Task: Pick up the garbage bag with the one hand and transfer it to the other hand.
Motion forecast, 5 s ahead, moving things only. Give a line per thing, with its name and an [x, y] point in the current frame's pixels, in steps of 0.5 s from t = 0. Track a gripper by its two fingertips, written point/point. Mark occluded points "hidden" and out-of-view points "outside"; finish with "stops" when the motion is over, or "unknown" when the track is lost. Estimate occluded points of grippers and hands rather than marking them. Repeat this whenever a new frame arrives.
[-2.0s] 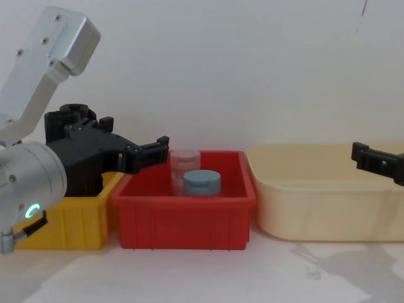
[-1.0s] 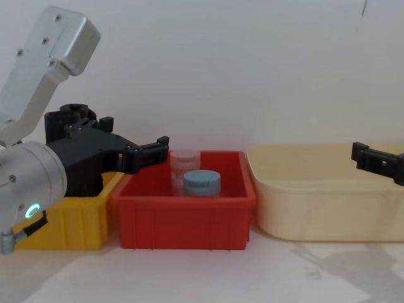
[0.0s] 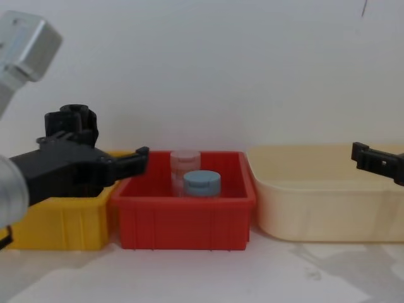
black garbage bag roll: [67, 172] [67, 172] [67, 172] [67, 172] [67, 172] [67, 172] [75, 141] [92, 73] [142, 55] [196, 72] [226, 83]
robot's left gripper: [95, 135]/[149, 154] [50, 127]/[104, 141] [31, 127]/[83, 138] [35, 130]/[85, 141] [46, 132]/[92, 143] [59, 135]/[84, 141] [66, 113]/[86, 118] [85, 27]/[103, 30] [134, 3]/[151, 5] [197, 32]/[213, 32] [230, 43]/[246, 43]
robot's right gripper: [355, 147]/outside [355, 147]/outside [355, 147]/outside [355, 147]/outside [355, 147]/outside [355, 147]/outside [355, 147]/outside [355, 148]/outside [345, 144]/[400, 133] [313, 122]/[360, 110] [274, 100]/[315, 93]

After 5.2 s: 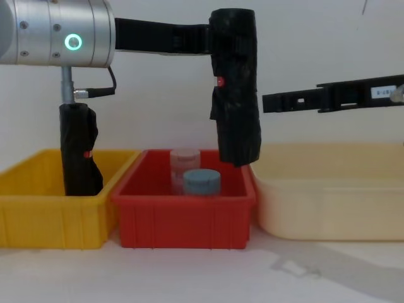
black garbage bag roll: [236, 86] [242, 88] [239, 89] [236, 89] [236, 88] [235, 88] [235, 87] [249, 84] [280, 90] [306, 142] [281, 168]
robot's left gripper: [236, 45]/[251, 45] [242, 47]/[257, 47] [243, 47]/[258, 47] [244, 47]/[259, 47] [245, 47]/[260, 47] [244, 47]/[259, 47] [244, 47]/[260, 47] [231, 49]/[265, 49] [182, 46]/[223, 43] [129, 52]/[171, 48] [108, 54]/[151, 51]
robot's right gripper: [263, 101]/[302, 95] [242, 99]/[281, 100] [221, 81]/[260, 92] [208, 96]/[247, 104] [205, 108]/[244, 113] [207, 105]/[237, 110] [210, 105]/[233, 109] [222, 100]/[245, 105] [259, 104]/[282, 107] [285, 115]/[316, 116] [282, 102]/[322, 102]

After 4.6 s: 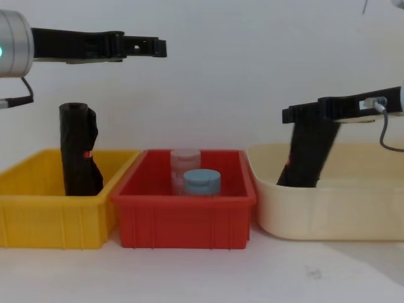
black garbage bag roll: [307, 163] [274, 169] stops
toothpick jar with blue lid: [202, 201] [202, 201] [202, 201] [202, 201] [202, 201] [202, 201] [202, 201] [202, 201] [202, 201] [203, 188] [203, 135]
robot's left gripper: [123, 52]/[166, 49] [106, 55]/[149, 51] [101, 55]/[144, 52] stops
robot's right gripper: [284, 114]/[318, 115] [284, 96]/[324, 95] [275, 60]/[317, 56] [229, 73]/[270, 62] [172, 136]/[211, 116] [157, 153]/[196, 132] [162, 164]/[199, 142] [173, 178]/[206, 155] [181, 189]/[212, 167] [186, 179]/[208, 163] [181, 118]/[205, 107]

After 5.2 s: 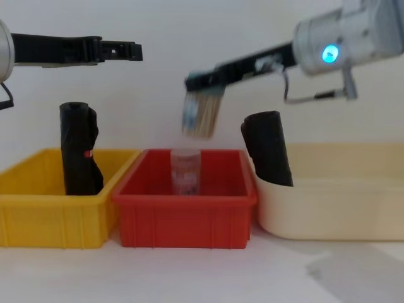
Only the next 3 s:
toothpick jar with blue lid: [203, 105] [258, 52] [296, 90] [307, 189] stops
robot's left gripper: [99, 55]/[142, 52] [99, 55]/[142, 52] [99, 56]/[142, 52] [99, 55]/[142, 52] [112, 55]/[155, 52] [123, 55]/[166, 52] [126, 55]/[169, 52]
robot's right gripper: [188, 76]/[213, 67] [243, 26]/[269, 21] [282, 67]/[308, 61] [294, 85]/[332, 74] [265, 73]/[306, 64] [240, 61]/[285, 55] [232, 57]/[278, 52]

